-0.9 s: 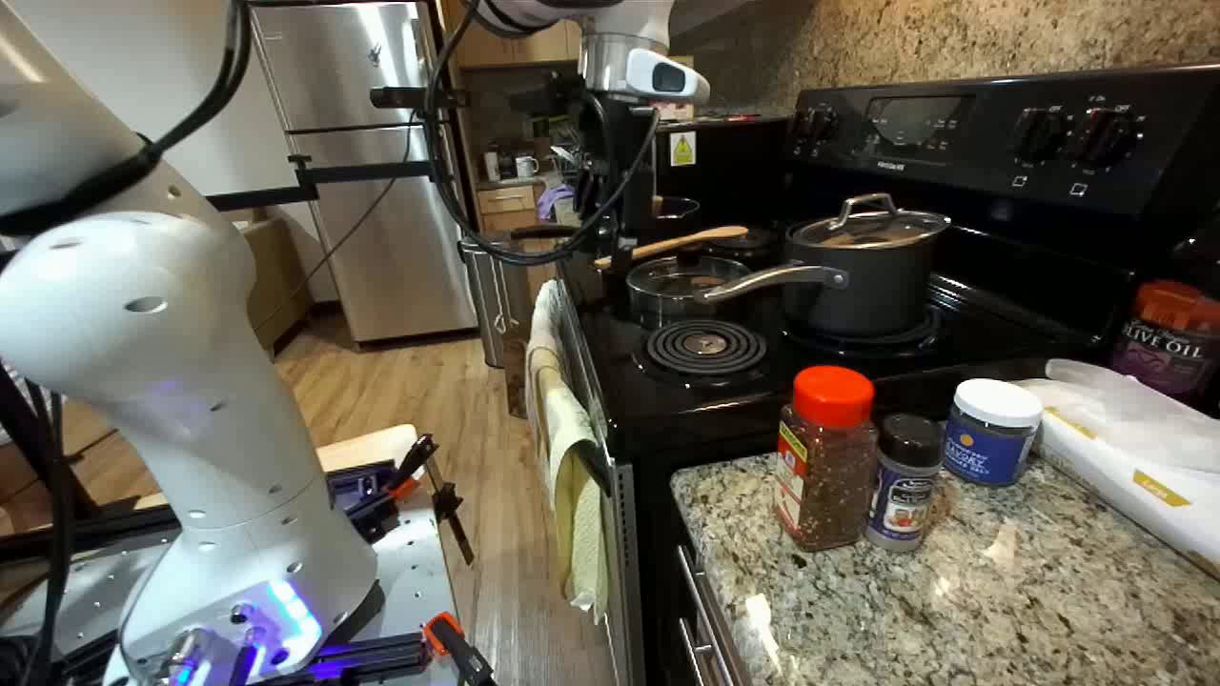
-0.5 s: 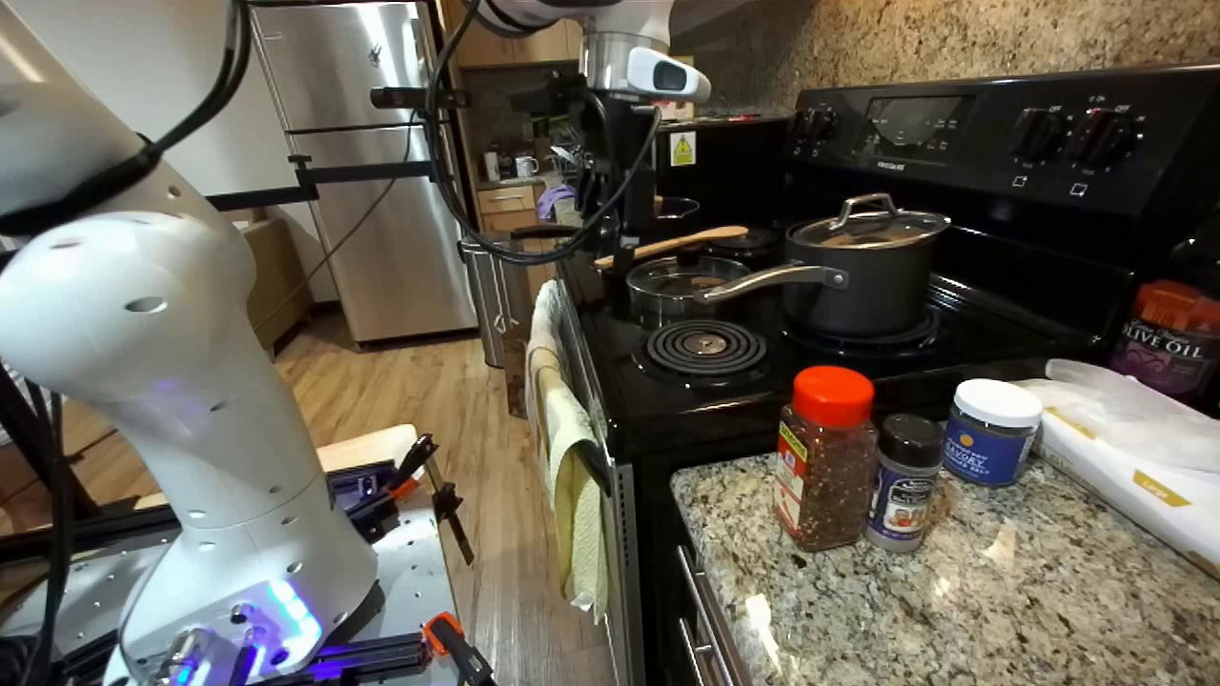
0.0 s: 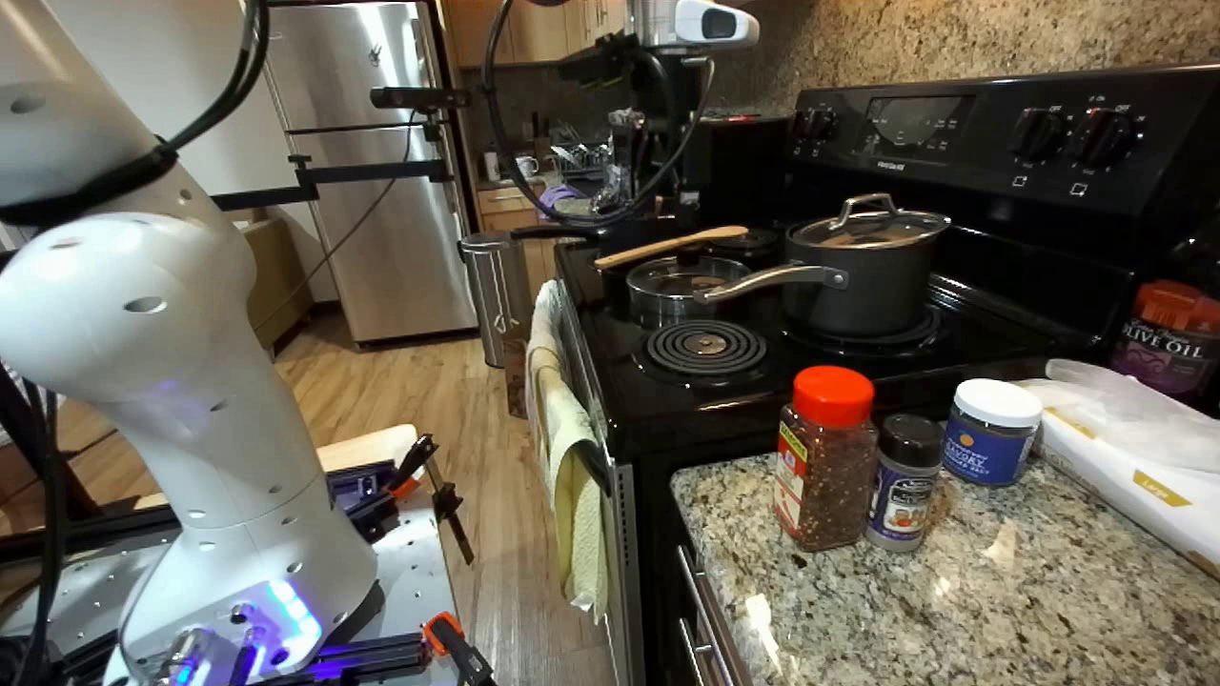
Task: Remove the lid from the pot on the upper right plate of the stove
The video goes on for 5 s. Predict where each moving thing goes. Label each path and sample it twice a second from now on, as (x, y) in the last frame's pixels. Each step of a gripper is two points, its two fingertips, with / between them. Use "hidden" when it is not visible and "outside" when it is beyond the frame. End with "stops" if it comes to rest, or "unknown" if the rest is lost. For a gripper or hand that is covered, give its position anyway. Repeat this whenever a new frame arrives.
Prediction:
glass lid with metal handle: (869, 227) (869, 227) (869, 227) (869, 227) (869, 227) (868, 218) (866, 204) (864, 190) (792, 220) (716, 254) (663, 284)
gripper: (681, 226)/(648, 214) (779, 192)/(745, 179) (847, 188)/(817, 173) (877, 185)/(849, 172) (874, 212)/(848, 198) (877, 216)/(862, 208) (875, 215)/(869, 211) (867, 177)/(861, 175) (787, 192)/(779, 190) (699, 243)/(692, 241) (663, 271)/(657, 267)

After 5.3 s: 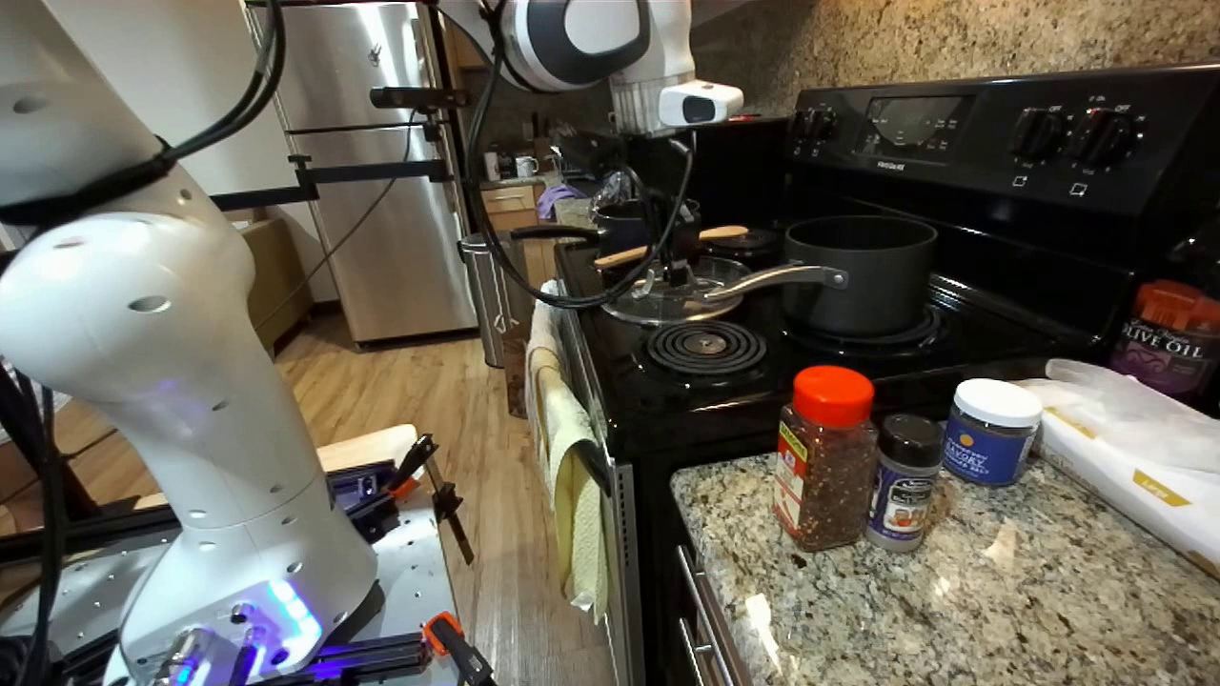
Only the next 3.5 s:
glass lid with metal handle: (671, 299) (698, 324) (713, 335) (718, 340) stops
gripper: (677, 285)/(671, 280) (700, 310)/(694, 304) (724, 319)/(719, 312) (727, 327)/(721, 320) (738, 321)/(723, 302) (746, 280)/(719, 254) (724, 223)/(694, 205) (683, 165)/(657, 159)

